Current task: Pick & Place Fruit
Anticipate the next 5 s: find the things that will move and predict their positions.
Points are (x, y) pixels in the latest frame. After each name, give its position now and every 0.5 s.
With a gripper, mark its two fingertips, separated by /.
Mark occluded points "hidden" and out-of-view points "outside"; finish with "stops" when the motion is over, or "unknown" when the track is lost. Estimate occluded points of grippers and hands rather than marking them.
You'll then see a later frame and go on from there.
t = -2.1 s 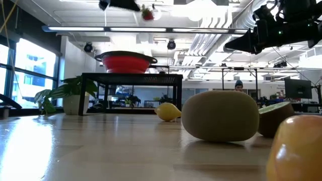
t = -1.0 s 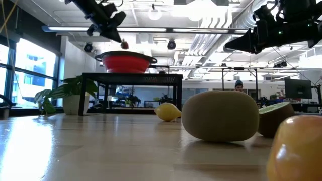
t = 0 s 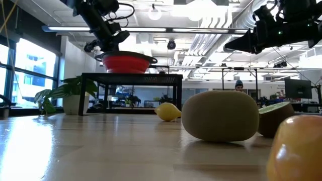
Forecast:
robot's left gripper: (120, 61)/(120, 61) (119, 59)/(123, 58) (122, 34)/(123, 33) (112, 27)/(112, 27) (84, 19)/(84, 19) (38, 39)/(38, 39) (7, 44)/(7, 44) (6, 20)/(6, 20) (19, 24)/(12, 17) (31, 31)/(14, 7) outside

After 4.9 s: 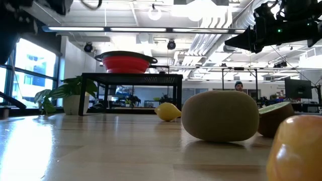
robot's left gripper: (1, 58)/outside outside outside outside outside outside outside outside outside (75, 45)/(75, 31) (121, 38)/(124, 29)

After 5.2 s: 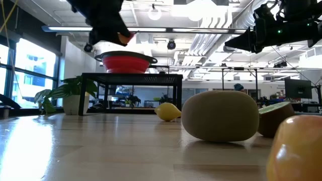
red-orange fruit slice: (126, 37) (128, 32) (129, 26) (131, 32) (128, 46) hidden hidden hidden hidden hidden hidden
robot's left gripper: (128, 44)/(131, 37) (144, 35)/(148, 27) (136, 28)/(140, 22) (132, 38)/(137, 34) (129, 55)/(134, 52) (129, 67)/(134, 65) (129, 68)/(134, 66) (128, 68)/(135, 66) (127, 68)/(135, 66) (127, 68)/(135, 66) (130, 41)/(136, 36)

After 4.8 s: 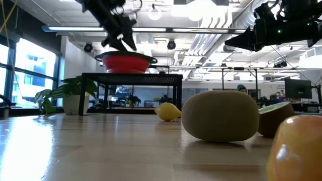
robot's left gripper: (129, 56)/(136, 53) (135, 25)/(138, 19) (122, 9)/(120, 1) (106, 10)/(100, 3) (97, 35)/(94, 30) (96, 50)/(92, 45) stops
robot's right gripper: (224, 42)/(224, 42) (224, 41)/(224, 41) (224, 39)/(224, 39) (225, 45)/(225, 45) (225, 51)/(225, 51) (222, 58)/(222, 58) (223, 59)/(223, 59) (223, 59)/(223, 59) (223, 53)/(223, 53) (224, 55)/(224, 55) (223, 60)/(223, 60)

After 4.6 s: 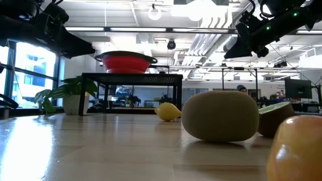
robot's right gripper: (224, 57)/(224, 57) (222, 59)/(222, 59) (220, 72)/(220, 72) (223, 79)/(224, 80) (222, 79)/(225, 80) (218, 80)/(223, 82) (225, 109)/(228, 106) (224, 122)/(226, 118) stops

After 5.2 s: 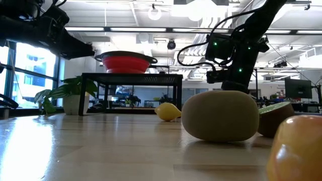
robot's right gripper: (226, 122)/(227, 120) (226, 122)/(227, 119) (226, 122)/(227, 119) (221, 121)/(223, 119) (218, 119)/(220, 118) (218, 119)/(220, 118) (218, 119)/(220, 118) (219, 119)/(221, 116) (223, 120)/(225, 117) stops

